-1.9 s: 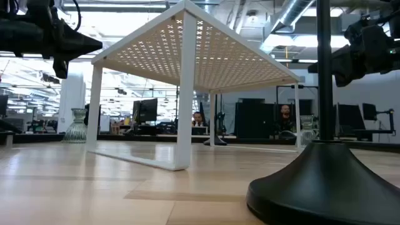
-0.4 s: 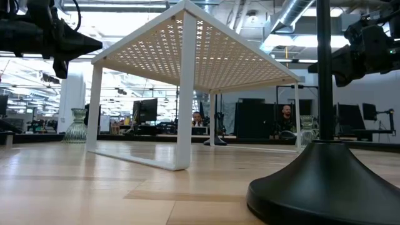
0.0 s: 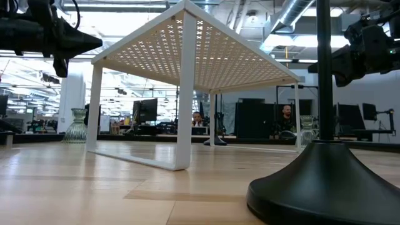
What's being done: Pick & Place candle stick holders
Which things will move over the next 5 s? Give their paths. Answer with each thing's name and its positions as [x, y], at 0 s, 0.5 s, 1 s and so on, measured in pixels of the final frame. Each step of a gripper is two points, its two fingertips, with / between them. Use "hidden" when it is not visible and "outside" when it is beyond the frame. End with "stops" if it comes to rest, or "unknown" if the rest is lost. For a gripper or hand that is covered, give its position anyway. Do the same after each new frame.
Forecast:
robot's left gripper: [101, 43]/[101, 43] [101, 42]/[101, 41] [100, 32]/[100, 32] [96, 17]/[94, 9] outside outside outside outside stops
robot's right gripper: [308, 69]/[308, 69] [308, 69]/[308, 69] [308, 69]/[308, 69] [308, 69]/[308, 69] [307, 73]/[307, 73] [307, 45]/[307, 45] [311, 37]/[311, 37] [307, 7]/[306, 20] [255, 23]/[261, 36] [236, 60]/[243, 67] [217, 70]/[225, 76]

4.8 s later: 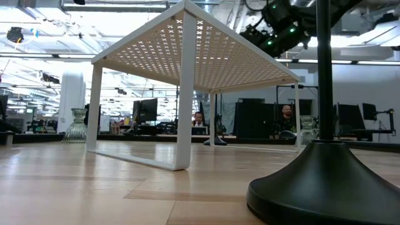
black candlestick holder: [216, 111] [216, 111] [216, 111] [216, 111] [225, 96] [244, 55] [239, 30] [214, 21] [213, 25] [211, 28] [211, 31]
robot's right gripper: [225, 66]/[232, 73] [212, 74]/[221, 80] [211, 81]/[220, 87] [212, 84]/[219, 87] [220, 79]/[220, 79] [244, 27]/[244, 27] outside outside [208, 11]/[208, 11] [207, 7]/[208, 7] [206, 11]/[206, 12]

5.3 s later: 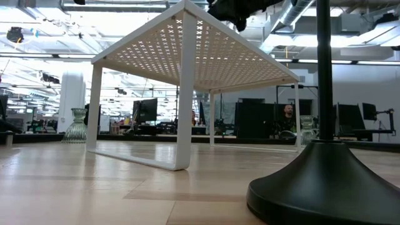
robot's right gripper: [207, 14]/[207, 16] [206, 12]/[209, 19] [227, 4]/[229, 14] [296, 41]/[308, 42] [298, 83]/[312, 84] [290, 101]/[304, 103] [297, 103]/[310, 106] [302, 115]/[314, 118] [296, 111]/[314, 115] [295, 118]/[314, 119] [290, 124]/[308, 125]

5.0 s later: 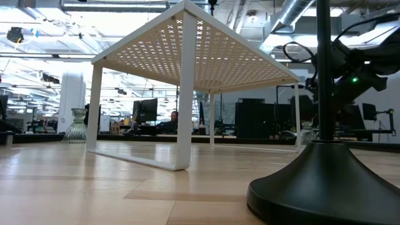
ribbed glass candle holder: [307, 131] [304, 132] [303, 131] [294, 111] [280, 77] [265, 42] [258, 32] [258, 36] [260, 41] [262, 44] [263, 48]
robot's right gripper: [290, 124]/[308, 125] [288, 125]/[302, 126] [292, 128]/[298, 128] [291, 121]/[297, 122] [281, 86]/[287, 87] [264, 27]/[267, 30] [253, 9]/[254, 15] [250, 31]/[252, 36] [250, 41]/[252, 45] [252, 44]/[254, 48] [253, 45]/[255, 49]

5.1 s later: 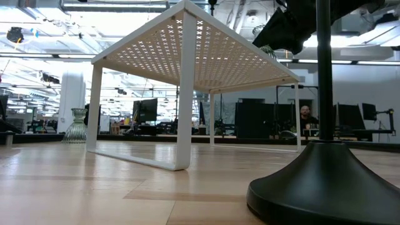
robot's right gripper: [253, 45]/[255, 50] [245, 21]/[249, 31] outside outside/[346, 14] outside outside outside outside outside outside outside

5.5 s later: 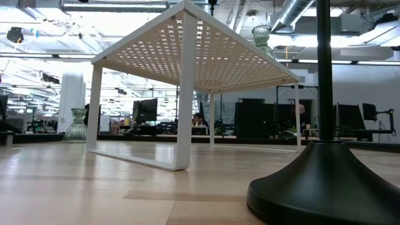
black candlestick holder: hidden hidden hidden hidden [362, 55] [295, 33] [227, 10] [177, 4] [178, 8] stops
robot's right gripper: outside outside outside outside outside/[357, 1] outside outside outside outside outside outside

